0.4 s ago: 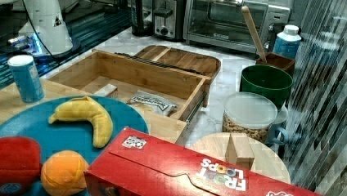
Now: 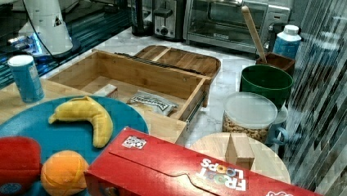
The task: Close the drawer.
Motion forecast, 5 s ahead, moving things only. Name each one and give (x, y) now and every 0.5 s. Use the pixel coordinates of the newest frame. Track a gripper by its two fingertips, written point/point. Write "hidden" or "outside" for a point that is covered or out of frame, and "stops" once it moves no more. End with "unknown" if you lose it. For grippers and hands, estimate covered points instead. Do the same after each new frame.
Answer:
wooden drawer: (131, 90) (131, 90) (131, 90) (131, 90) (131, 90) (131, 90) (129, 92) (128, 93) (122, 99) hidden hidden
white snack bag: (151, 106) (151, 106) (151, 106) (151, 106) (151, 106) (151, 106) (150, 108) (148, 110) (143, 115) hidden hidden
robot gripper: outside outside outside outside outside (180, 17)/(183, 15) (171, 41)/(173, 39) (162, 65)/(164, 63) (156, 74)/(159, 73) (149, 82)/(152, 81) (139, 93)/(143, 91)

